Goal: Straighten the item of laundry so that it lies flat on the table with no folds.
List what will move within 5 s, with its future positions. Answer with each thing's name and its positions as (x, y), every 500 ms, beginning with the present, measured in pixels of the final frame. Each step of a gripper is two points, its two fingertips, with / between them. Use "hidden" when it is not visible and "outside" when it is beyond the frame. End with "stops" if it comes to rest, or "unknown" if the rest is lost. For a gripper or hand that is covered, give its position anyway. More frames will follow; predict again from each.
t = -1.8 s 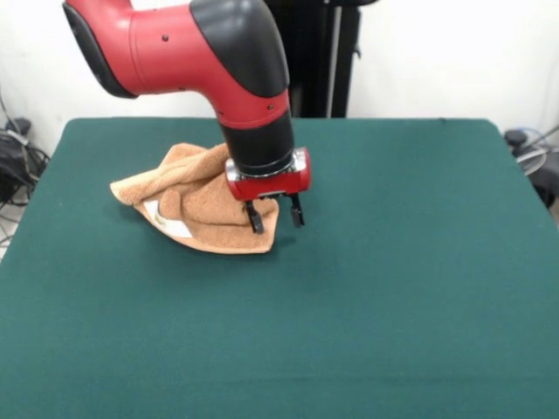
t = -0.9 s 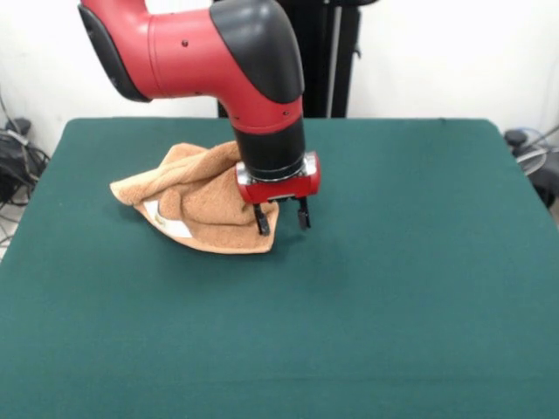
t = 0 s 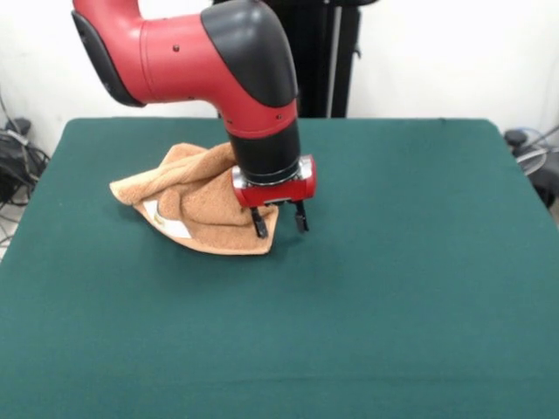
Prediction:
gripper: (302, 232)/(273, 237) (302, 233)/(273, 238) (300, 234)/(271, 239) (280, 240)/(280, 240) (280, 240)/(280, 240) (306, 236)/(278, 241) (306, 236)/(277, 241) (301, 233)/(272, 238) (290, 231)/(261, 236) (290, 235)/(261, 240) (285, 238)/(262, 241)

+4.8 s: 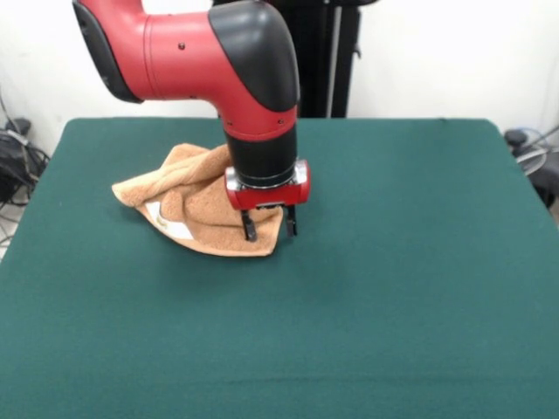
gripper: (290, 236)/(261, 240) (267, 241)/(266, 241) (266, 241)/(266, 241) (286, 240)/(256, 243) (285, 240)/(256, 244) (285, 241)/(256, 245) (285, 242)/(255, 245) (257, 246)/(257, 246) stops

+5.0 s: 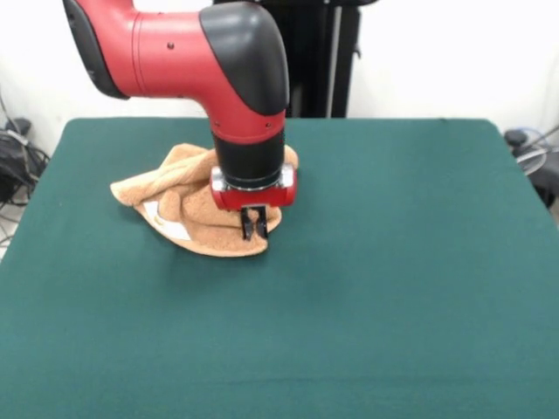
orange towel: (212, 196) (213, 184) (227, 177) (275, 178) (312, 183) (323, 183) (330, 199) (338, 220) stops
gripper: (259, 241)/(259, 241) (267, 207)/(267, 207) (284, 193)/(284, 193) (353, 191)/(353, 191) (400, 179)/(400, 179) (417, 166)/(417, 166) (427, 167)/(413, 169) (436, 169)/(402, 174) (431, 177)/(396, 181) (407, 182)/(373, 186) (362, 188)/(330, 189)

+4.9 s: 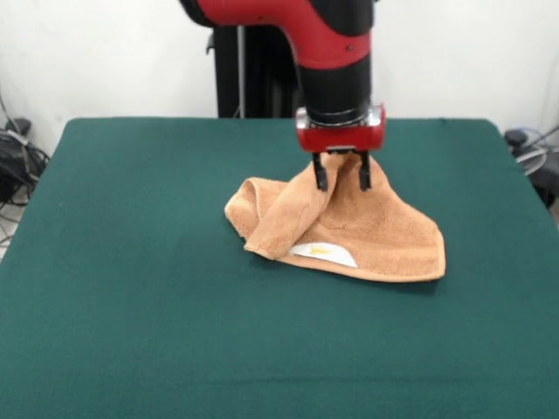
orange towel: (338, 220) (338, 220) (338, 220) (338, 220) (339, 220) (344, 224) (351, 235) (351, 226) (350, 207) (346, 198) (345, 200)
gripper: (366, 188)/(334, 190) (343, 188)/(313, 190) (328, 191)/(300, 192) (331, 193)/(303, 195) (325, 193)/(325, 193) (334, 191)/(334, 191) (339, 200)/(339, 200) (341, 179)/(341, 179) (344, 149)/(344, 149) (336, 140)/(336, 140) (328, 144)/(328, 144)

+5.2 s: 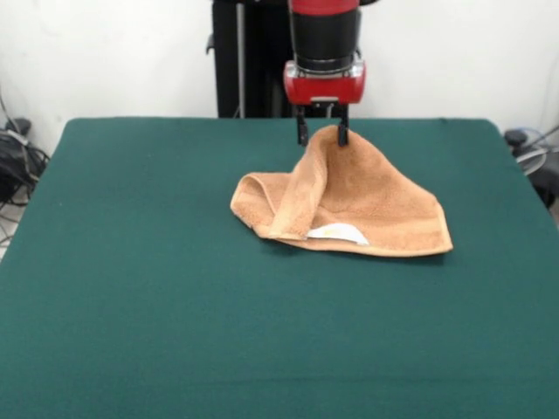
gripper: (338, 144)/(317, 144) (344, 143)/(315, 144) (346, 143)/(317, 144) (336, 140)/(307, 141) (331, 147)/(301, 148) (332, 161)/(303, 163) (337, 168)/(308, 170) (337, 169)/(307, 171) (330, 173)/(300, 176) (320, 191)/(288, 192) (319, 204)/(287, 205)

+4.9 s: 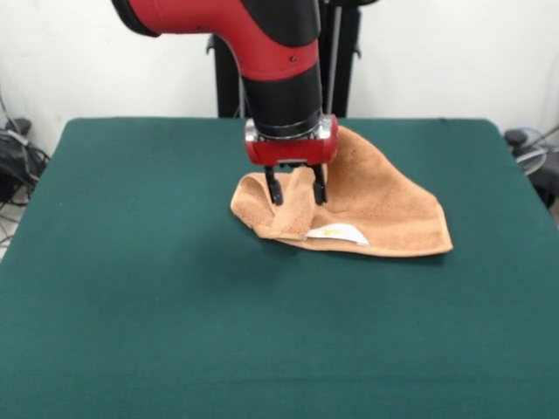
gripper: (319, 202)/(287, 204) (322, 216)/(291, 217) (325, 220)/(295, 222) (310, 226)/(310, 226) (310, 228)/(310, 228) (319, 226)/(293, 228) (321, 225)/(289, 227) (323, 238)/(291, 241) (321, 245)/(290, 248) stops

